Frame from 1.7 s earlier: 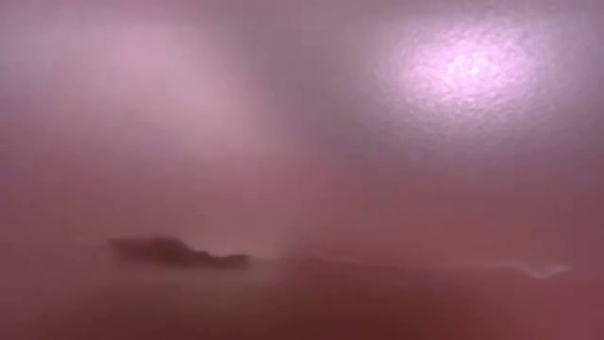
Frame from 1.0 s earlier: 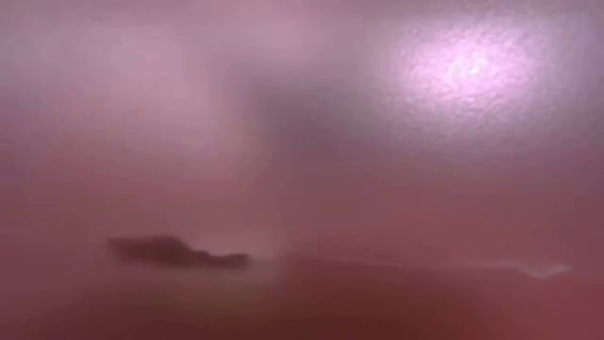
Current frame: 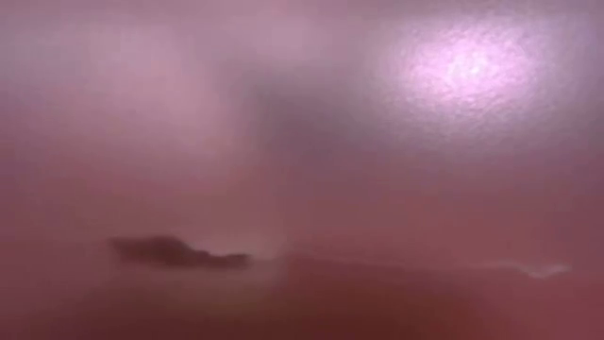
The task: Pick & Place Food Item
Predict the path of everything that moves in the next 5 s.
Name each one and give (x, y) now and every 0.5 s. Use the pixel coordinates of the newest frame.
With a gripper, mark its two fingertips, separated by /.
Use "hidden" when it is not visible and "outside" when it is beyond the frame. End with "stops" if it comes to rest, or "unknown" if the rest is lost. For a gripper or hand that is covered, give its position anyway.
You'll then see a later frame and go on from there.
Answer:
robot's left gripper: (293, 202)/(317, 195) (296, 208)/(320, 202) (304, 219)/(327, 212) (310, 216)/(320, 213) (263, 169)/(271, 167) (146, 143)/(158, 136) (81, 156)/(85, 151) (69, 167)/(72, 165) (69, 155)/(74, 147) (154, 79)/(158, 45) outside

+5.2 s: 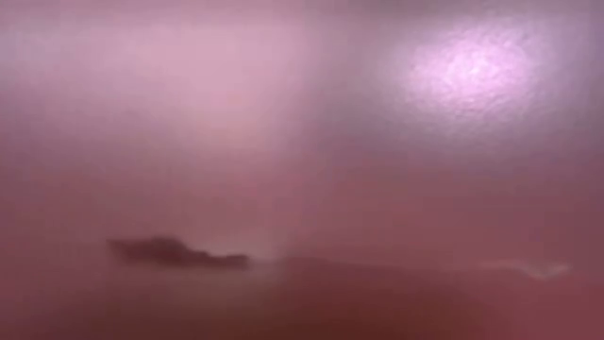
robot's left gripper: outside outside outside outside outside outside (189, 10)/outside (231, 89)/(232, 58) (261, 162)/(259, 139) (280, 189)/(279, 176) (279, 190)/(275, 178)
robot's right gripper: (407, 36)/(419, 50) (427, 139)/(450, 151) (425, 187)/(454, 201) (456, 192)/(487, 204) (452, 212)/(463, 215) (400, 220)/(406, 224) (320, 209)/(325, 213) (330, 172)/(336, 176) (400, 94)/(426, 114) (470, 48)/(505, 72) (498, 25)/(537, 53)

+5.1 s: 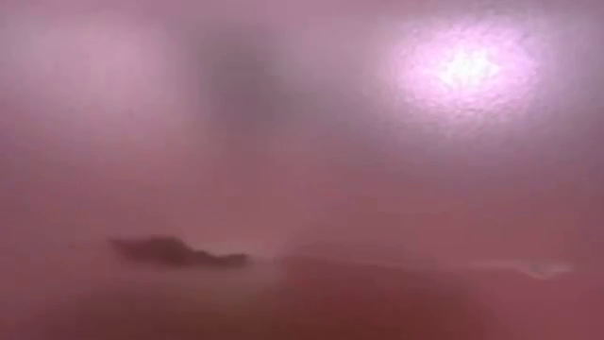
robot's left gripper: (279, 193)/(276, 182) (283, 213)/(282, 206) (293, 192)/(295, 185) (264, 141)/(266, 132) (274, 182)/(277, 180) (282, 199)/(285, 198) (280, 210)/(284, 210) (288, 191)/(292, 188) (213, 124)/(216, 118) (98, 98)/(102, 93) (43, 137)/(49, 137)
robot's right gripper: (501, 23)/(541, 51) (495, 18)/(535, 48) (494, 18)/(534, 48) (482, 20)/(520, 50) (477, 15)/(514, 46) (480, 13)/(518, 44) (481, 13)/(519, 44) (481, 13)/(518, 44) (470, 16)/(507, 46) (462, 16)/(498, 47) (463, 17)/(499, 47)

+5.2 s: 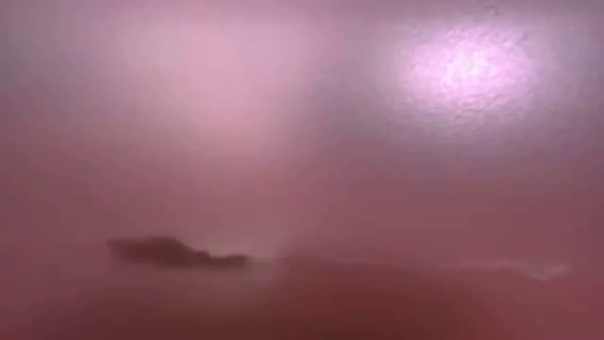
robot's left gripper: (43, 151)/(50, 151) (46, 154)/(54, 153) (58, 123)/(65, 117) (45, 154)/(53, 150) (19, 147)/(34, 133) (82, 98)/(97, 74) (158, 16)/outside (247, 10)/outside (255, 27)/(255, 6) (209, 74)/(205, 58) (170, 90)/(164, 76)
robot's right gripper: (464, 17)/(500, 47) (463, 14)/(500, 45) (462, 14)/(499, 45) (463, 15)/(500, 46) (461, 12)/(498, 44) (461, 12)/(497, 44) (461, 16)/(497, 47) (451, 5)/(484, 38) outside outside outside/(406, 7)

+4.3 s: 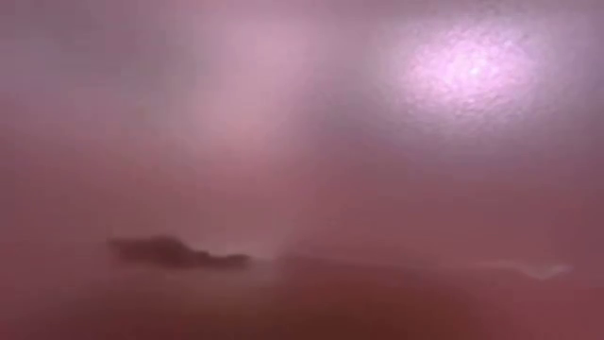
robot's left gripper: (236, 55)/(232, 35) (184, 89)/(179, 74) (169, 89)/(162, 76) (171, 117)/(166, 106) (171, 127)/(165, 116) (172, 126)/(166, 114) stops
robot's right gripper: outside outside/(404, 8) outside/(413, 10) (279, 28)/(293, 62) outside/(360, 34) (460, 59)/(439, 83) (485, 76)/(461, 95) (500, 77)/(475, 95) stops

